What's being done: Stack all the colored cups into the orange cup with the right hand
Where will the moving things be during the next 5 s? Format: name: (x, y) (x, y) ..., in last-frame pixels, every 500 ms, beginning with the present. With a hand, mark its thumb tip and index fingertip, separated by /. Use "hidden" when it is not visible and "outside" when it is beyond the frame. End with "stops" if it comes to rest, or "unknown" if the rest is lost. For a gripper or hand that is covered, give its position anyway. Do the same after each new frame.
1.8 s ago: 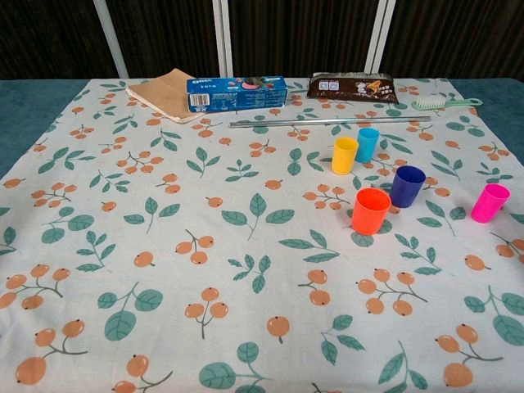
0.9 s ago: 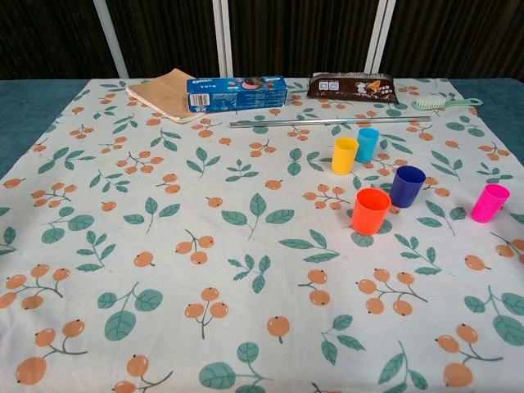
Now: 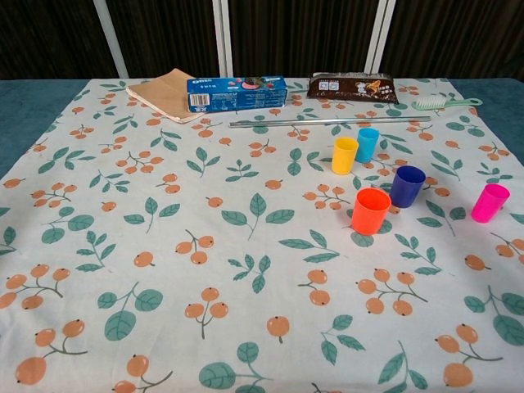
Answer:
dark blue cup: (407, 186) (407, 186) (407, 186) (408, 187) (408, 185) (403, 170) (393, 162) (387, 185) (389, 189) (382, 206) (383, 212)
orange cup: (370, 211) (370, 211) (370, 211) (370, 211) (370, 211) (370, 211) (370, 211) (373, 212) (383, 214) stops
five-fingered robot hand: outside (431, 156)/(405, 119) (423, 180)/(400, 148) (420, 189)/(403, 163) (419, 188)/(407, 167) (415, 174)/(402, 151) (409, 166)/(392, 141) (401, 190)/(384, 163) (402, 194)/(386, 168) (397, 205)/(366, 157) (384, 161)/(355, 102)

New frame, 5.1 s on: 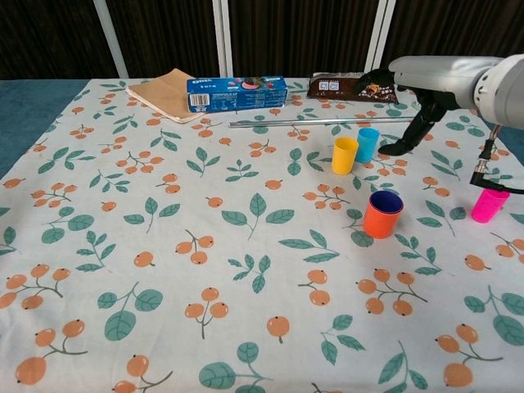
yellow cup: (344, 156) (344, 156) (344, 156) (344, 156) (343, 155) (345, 142) (376, 147) (382, 174) (387, 185) (389, 194) (384, 210)
five-fingered robot hand: (380, 150)/(355, 93) (356, 138)/(344, 111) (351, 154)/(340, 130) (350, 157)/(342, 137) (347, 156)/(342, 138) (350, 143)/(345, 124) (385, 149)/(373, 126) (392, 178)/(377, 152) (398, 188)/(384, 164) (400, 198)/(386, 174) (400, 188)/(367, 135)

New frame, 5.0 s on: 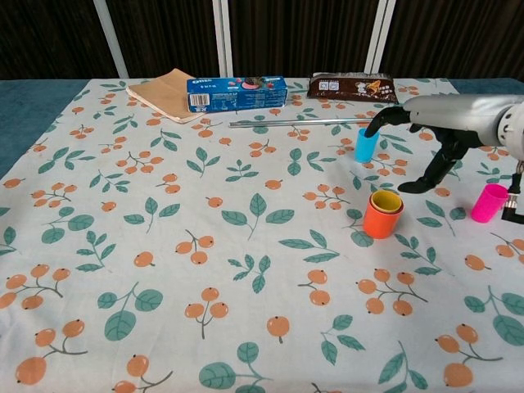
light blue cup: (366, 145) (366, 145) (366, 145) (366, 145) (366, 145) (366, 145) (366, 145) (366, 145) (363, 143) (350, 136) (367, 141)
five-fingered robot hand: (400, 188)/(367, 135) (401, 124)/(386, 92) (390, 126)/(378, 100) (378, 140)/(370, 115) (371, 142)/(365, 123) (366, 141)/(362, 124) (365, 143)/(362, 128) (364, 144)/(363, 129) (361, 141)/(359, 126) (350, 134)/(345, 119) (368, 141)/(359, 122)

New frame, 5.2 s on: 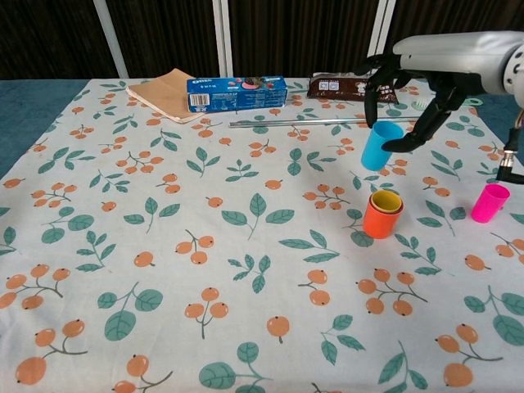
light blue cup: (382, 146) (392, 165) (398, 180) (396, 190) (387, 204) (384, 210) stops
five-fingered robot hand: (383, 147)/(372, 126) (395, 167)/(383, 147) (401, 182)/(388, 161) (400, 193)/(386, 174) (431, 182)/(401, 140) (486, 176)/(457, 134) (516, 196)/(493, 164) (505, 204)/(488, 178) (498, 206)/(485, 185) (498, 208)/(488, 189) (495, 208)/(486, 190)

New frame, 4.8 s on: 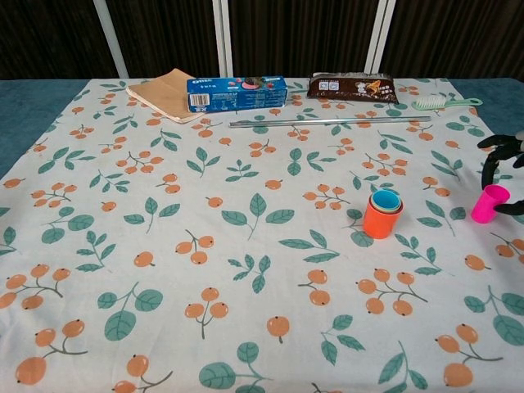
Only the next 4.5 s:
pink cup: (490, 204) (489, 201) (477, 181) (432, 163) (401, 162) (398, 182) (400, 188) (386, 212) stops
five-fingered robot hand: (495, 208)/(486, 189) (493, 205)/(485, 187) (482, 185)/(472, 166) (437, 166)/(427, 146) (407, 165)/(395, 144) (403, 185)/(391, 164) (406, 192)/(395, 171) (423, 189)/(385, 122) (490, 108)/(452, 23) outside

